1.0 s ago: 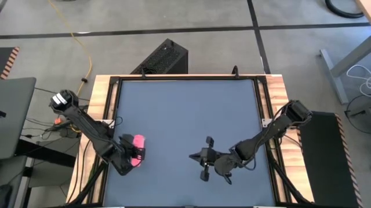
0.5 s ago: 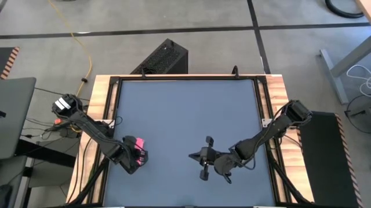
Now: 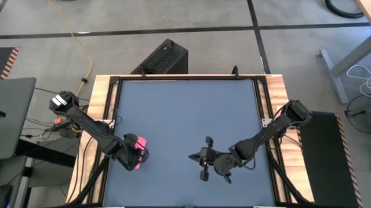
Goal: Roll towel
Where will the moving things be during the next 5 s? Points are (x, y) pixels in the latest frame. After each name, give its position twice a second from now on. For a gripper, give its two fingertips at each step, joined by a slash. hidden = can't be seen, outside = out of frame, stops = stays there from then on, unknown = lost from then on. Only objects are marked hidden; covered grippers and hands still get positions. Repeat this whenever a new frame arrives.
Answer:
robot's left gripper: (137, 152)/(142, 153) (135, 146)/(140, 150) (145, 153)/(148, 159) (140, 156)/(142, 163) (156, 153)/(155, 161) (166, 138)/(164, 147) (149, 116)/(148, 119) (132, 113)/(132, 113) (139, 120)/(139, 120) (143, 123)/(143, 123) (145, 127)/(145, 127)
robot's right gripper: (189, 157)/(189, 157) (188, 156)/(188, 156) (186, 155)/(186, 155) (185, 155)/(185, 155) (174, 155)/(174, 154) (178, 142)/(178, 141) (195, 116)/(195, 116) (215, 115)/(215, 115) (223, 115)/(223, 114) stops

